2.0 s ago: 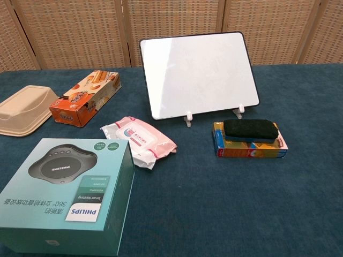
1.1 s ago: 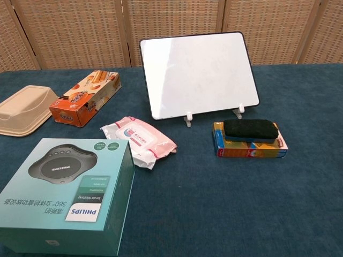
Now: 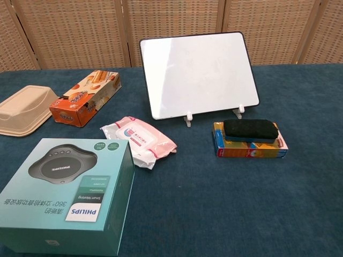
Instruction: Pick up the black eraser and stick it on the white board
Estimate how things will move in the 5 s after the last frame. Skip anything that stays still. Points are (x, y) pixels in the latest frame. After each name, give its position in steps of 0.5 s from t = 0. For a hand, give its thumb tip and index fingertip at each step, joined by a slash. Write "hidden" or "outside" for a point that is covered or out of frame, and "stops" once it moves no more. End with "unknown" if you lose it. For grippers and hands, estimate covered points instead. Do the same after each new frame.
right robot hand: outside (342, 86)/(313, 49) (323, 97)/(292, 61) (302, 112)/(275, 79) (284, 122)/(265, 91) (264, 127)/(252, 98) (245, 129)/(239, 100) (234, 131)/(232, 102) (235, 134)/(234, 107) (240, 138)/(238, 113) (244, 139)/(242, 117)

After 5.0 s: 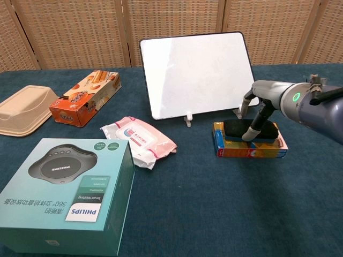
black eraser: (251, 131) (251, 131) (251, 131) (251, 131) (247, 108) (225, 69) (219, 58) (221, 50) (222, 50) (226, 54) (226, 62)
right robot hand: (244, 139)/(242, 117) (246, 140)/(244, 119) (247, 140)/(248, 121) (246, 139)/(248, 120) (242, 117)/(245, 97) (219, 78)/(227, 55) (213, 67)/(223, 46) (214, 59)/(226, 39) (215, 59)/(227, 40) (219, 62)/(232, 44) (218, 69)/(230, 52)

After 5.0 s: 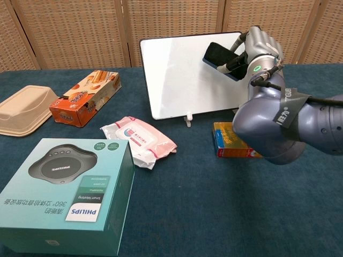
black eraser: (226, 62) (222, 68) (217, 73) (214, 76) stops
right robot hand: (218, 69)/(230, 52) (215, 75)/(227, 59) (210, 80)/(222, 65) (207, 81)/(219, 67) (206, 83)/(219, 69) (206, 83)/(218, 69) (206, 87)/(218, 69) (208, 87)/(222, 64) (218, 80)/(242, 44) (239, 65)/(263, 18) (285, 65)/(299, 7)

